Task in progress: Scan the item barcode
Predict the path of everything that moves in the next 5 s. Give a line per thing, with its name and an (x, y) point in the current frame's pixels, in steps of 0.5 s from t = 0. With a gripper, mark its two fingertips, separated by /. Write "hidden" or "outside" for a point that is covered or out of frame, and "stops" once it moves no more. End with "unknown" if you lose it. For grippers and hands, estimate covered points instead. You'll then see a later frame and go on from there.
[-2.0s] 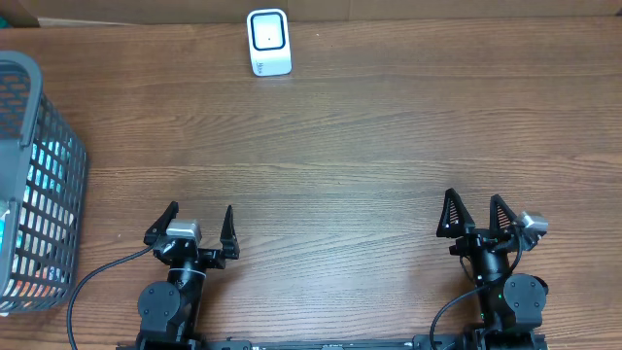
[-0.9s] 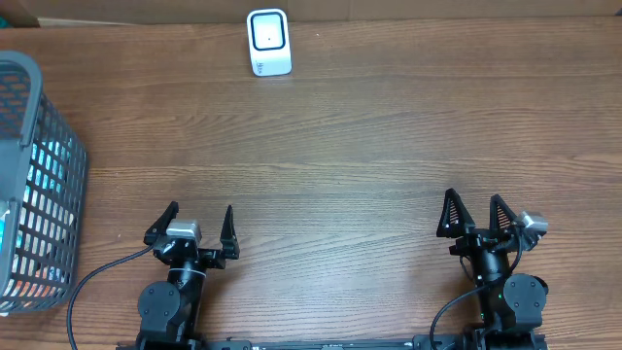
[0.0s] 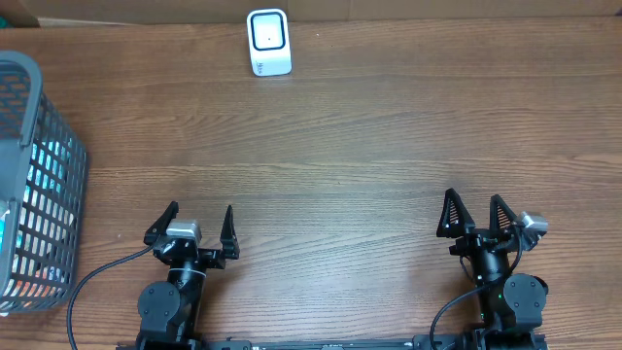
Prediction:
robot's left gripper: (177, 203)/(229, 207) (177, 203)/(229, 207) (168, 201)/(223, 206) (170, 188)/(226, 195) (179, 164)/(235, 174) (214, 147)/(263, 161) (119, 109)/(185, 101) outside outside outside outside/(6, 220)

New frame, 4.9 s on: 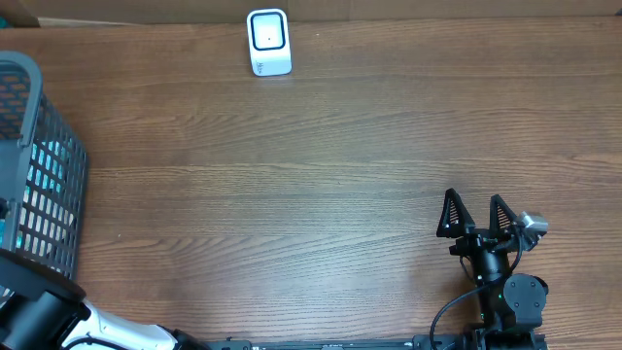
small teal tissue pack: (8, 233) (8, 233) (4, 224) (29, 80) (194, 117) (307, 150) (334, 173) stops
robot's left gripper: outside/(1, 218) outside/(15, 231) outside (7, 89)/(19, 78) (205, 99)/(218, 97) (306, 156)/(320, 155) (327, 169)/(346, 167) (317, 176)/(354, 171) (287, 133)/(336, 128) (89, 120)/(145, 84) outside

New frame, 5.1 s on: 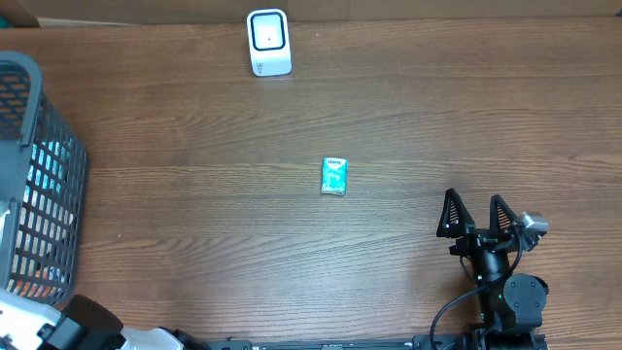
jar with green lid: hidden hidden hidden hidden hidden hidden hidden hidden (110, 90) (250, 145) (299, 161)
robot's left gripper: outside outside/(5, 219) outside/(11, 209) outside outside outside outside outside (153, 86)/(189, 82) (271, 141)/(299, 147) (286, 148)/(316, 156)

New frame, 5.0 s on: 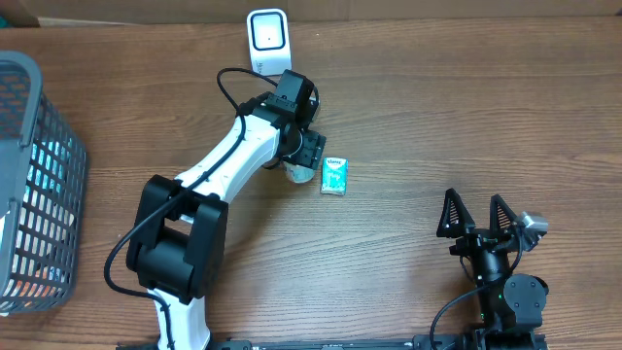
jar with green lid: (299, 161) (294, 162) (294, 162) (294, 162) (294, 162) (294, 162) (294, 162) (294, 162) (294, 162) (294, 162) (314, 160)
crinkled teal pouch: (44, 167) (44, 167) (44, 167) (44, 167) (44, 167) (44, 167) (47, 165) (50, 167) (13, 93) (202, 143) (273, 174)
robot's left gripper: (286, 148)/(316, 156) (277, 123)/(321, 136) (179, 96)/(236, 97) outside outside/(6, 158) (8, 189)/(40, 162) (40, 176)/(53, 166) (46, 177)/(48, 176) outside (208, 145)/(210, 144) (264, 180)/(265, 180)

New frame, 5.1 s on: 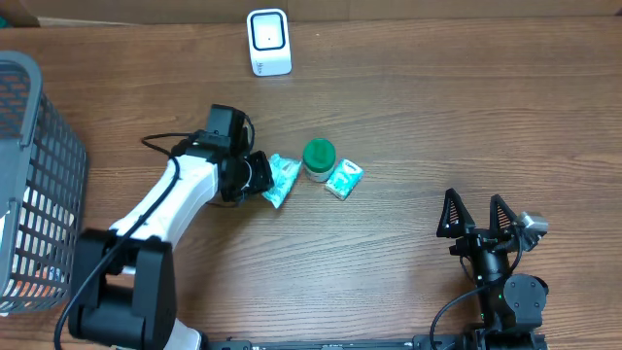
robot's left gripper: (266, 185)/(267, 184) (255, 192)/(277, 183) (229, 140)/(257, 131) (159, 138)/(187, 126) (84, 152)/(112, 134) (25, 170)/(50, 142) (10, 179)/(31, 144) outside outside outside/(19, 202) (15, 222)/(43, 197)

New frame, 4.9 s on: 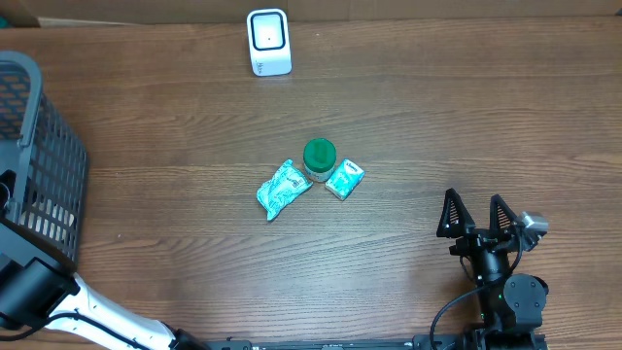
off-white plastic bag: (33, 218) (33, 218) (33, 218) (33, 218) (33, 218) (32, 216) (30, 215) (18, 202) (1, 136) (46, 63) (160, 64)
robot's left gripper: (14, 226)/(42, 200) (24, 225)/(52, 200) (30, 227)/(53, 207) (37, 220)/(37, 220) (7, 211)/(8, 211) (24, 246)/(58, 216) (31, 233)/(43, 224) (30, 228)/(32, 227) outside (7, 41)/(10, 40) (178, 82)/(181, 82)

